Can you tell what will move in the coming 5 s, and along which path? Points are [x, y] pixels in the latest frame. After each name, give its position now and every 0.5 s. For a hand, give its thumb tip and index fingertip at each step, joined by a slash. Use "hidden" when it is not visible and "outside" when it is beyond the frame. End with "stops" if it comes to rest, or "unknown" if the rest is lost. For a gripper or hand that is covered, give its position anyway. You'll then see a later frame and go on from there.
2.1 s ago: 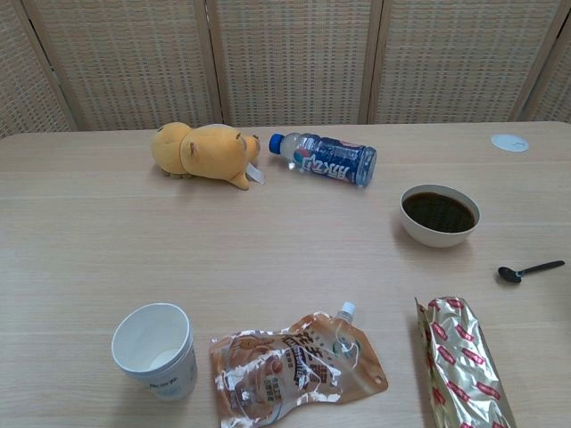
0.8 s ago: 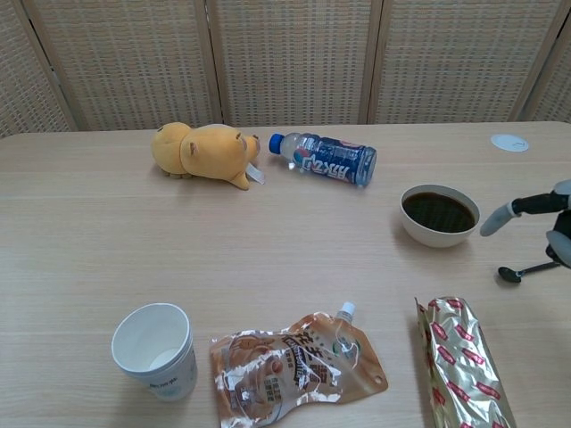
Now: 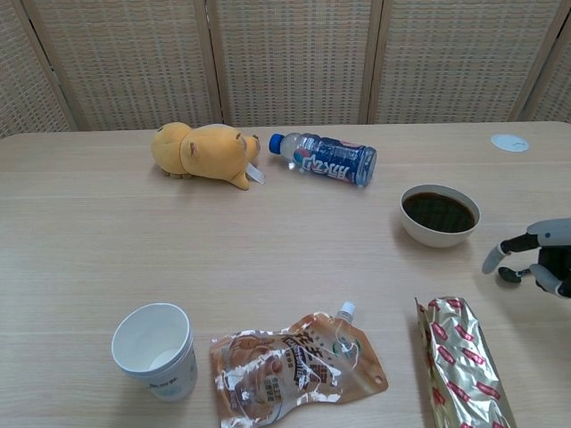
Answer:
black plastic spoon: [527, 271] [530, 270] [533, 261] [512, 253] [514, 264] [514, 264] [514, 264] [516, 267] [528, 279] [534, 286] [534, 286]
right five-fingered robot hand: [532, 267]/[485, 271] [544, 267]/[500, 273] [549, 271]/[504, 277] [569, 270]/[543, 272] [569, 254]/[566, 249] [567, 251]/[523, 256] [538, 252]/[498, 256] [532, 257]/[493, 262] [547, 269]/[506, 275] [561, 280]/[530, 285] [569, 288]/[556, 291]

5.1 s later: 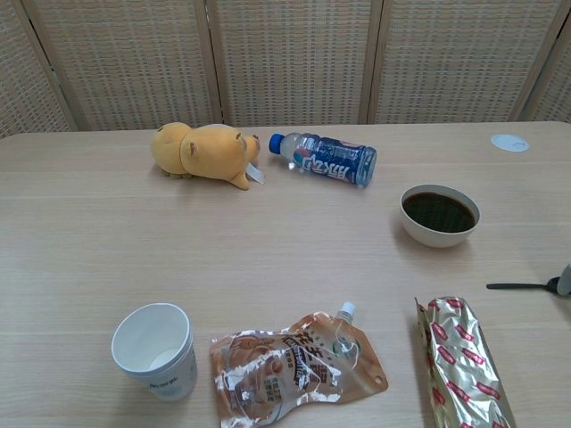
black plastic spoon: [534, 286] [534, 285] [529, 280] [520, 273] stops
right five-fingered robot hand: [569, 290]/[561, 292] outside outside [569, 291]/[567, 279] [554, 267]/[540, 256] [533, 264]/[511, 247] [515, 277]/[499, 256] [504, 278]/[494, 262] [496, 277]/[489, 268] [498, 282]/[491, 274] [501, 284]/[494, 279]

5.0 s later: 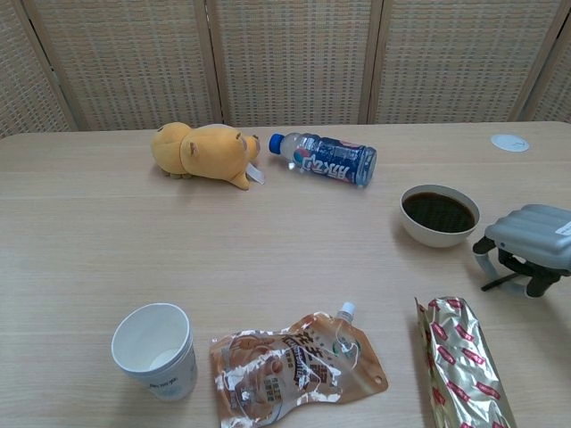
black plastic spoon: [520, 273] [519, 272] [521, 273] [526, 272] [530, 265] [515, 238] [473, 198] [432, 181] [418, 204] [437, 206] [418, 210]
right five-fingered robot hand: [501, 284]/[494, 279] [496, 286]/[491, 281] [497, 288]/[494, 283] [502, 286]/[499, 282] [506, 276]/[503, 272] [492, 236]/[488, 232] [456, 179]/[453, 174] [417, 158]/[416, 152] [400, 181]/[400, 175] [422, 185]/[422, 180] [396, 192]/[397, 186]

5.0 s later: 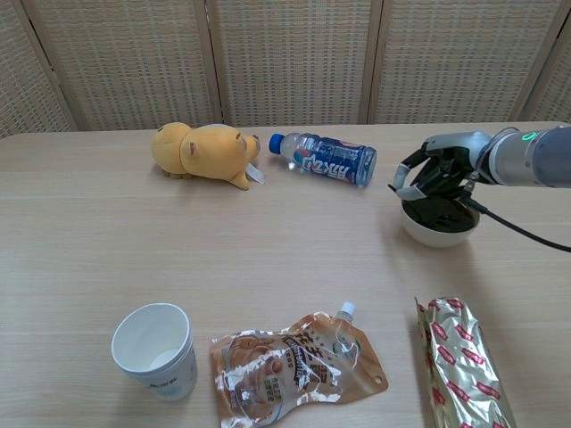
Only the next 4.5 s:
black plastic spoon: [418, 210] [433, 209] [432, 207] [434, 212] [434, 208] [427, 213] [432, 219] stops
right five-fingered robot hand: [396, 192]/[397, 186] [415, 190]/[414, 184] [412, 188]/[412, 183] [415, 193]/[414, 188] [415, 189]/[413, 184] [402, 199]/[401, 194] [411, 215]/[415, 201] [416, 202]/[423, 182] [476, 169]/[481, 145] outside

